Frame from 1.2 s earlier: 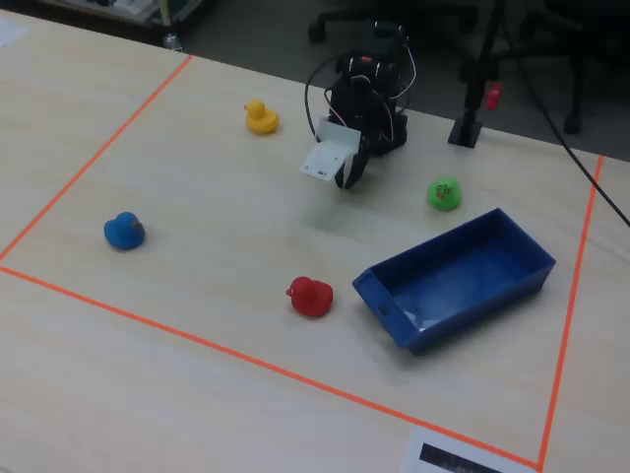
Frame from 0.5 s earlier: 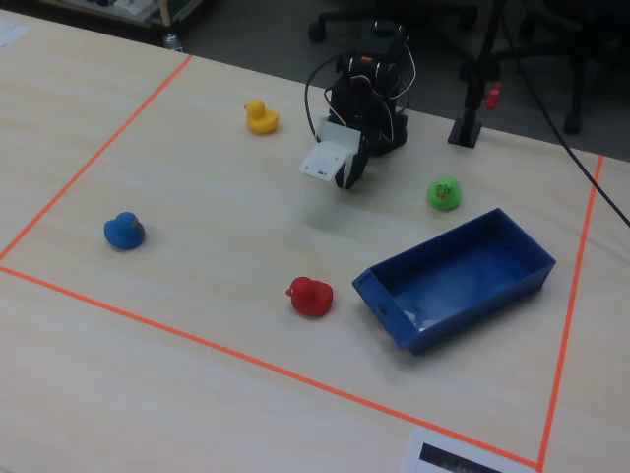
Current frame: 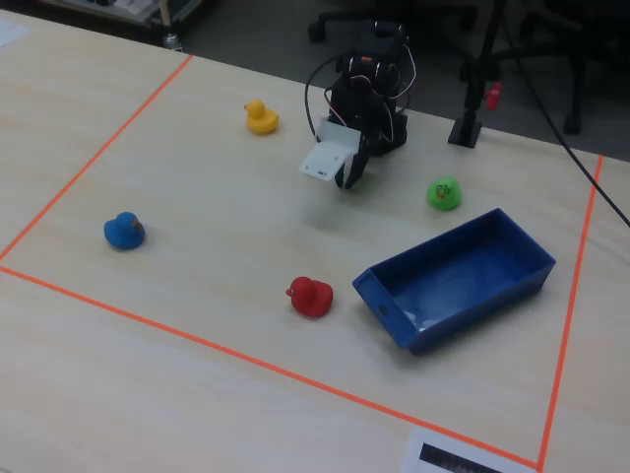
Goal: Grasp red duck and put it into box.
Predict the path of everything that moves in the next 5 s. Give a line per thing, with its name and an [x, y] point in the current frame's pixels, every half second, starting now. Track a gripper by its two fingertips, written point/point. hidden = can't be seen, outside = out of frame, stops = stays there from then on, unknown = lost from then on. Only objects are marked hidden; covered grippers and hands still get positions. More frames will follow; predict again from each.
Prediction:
red rubber duck: [310, 297] [310, 297] [310, 297] [310, 297] [310, 297] [310, 297] [310, 297] [310, 297] [310, 297] [306, 293] [348, 263]
gripper: [343, 189]/[343, 189] [343, 189]/[343, 189] [343, 189]/[343, 189] [343, 189]/[343, 189] [344, 189]/[344, 189] [339, 189]/[339, 190] [304, 190]/[335, 204] [297, 256]/[329, 275] [286, 279]/[316, 300] [285, 288]/[308, 306] [306, 274]/[311, 278]

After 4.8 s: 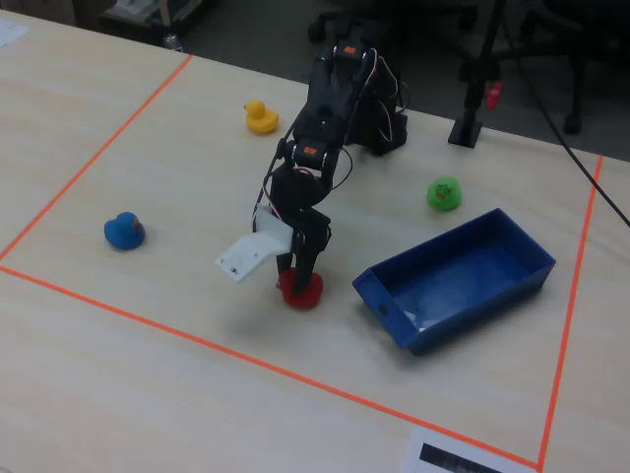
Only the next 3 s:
red rubber duck: [300, 288] [419, 226] [470, 231] [476, 254] [468, 258] stops
gripper: [288, 289]/[293, 293] [403, 231]/[409, 233] [455, 235]/[462, 238] [459, 229]/[493, 244] [338, 203]/[338, 203] [329, 189]/[329, 189] [338, 190]/[338, 190]

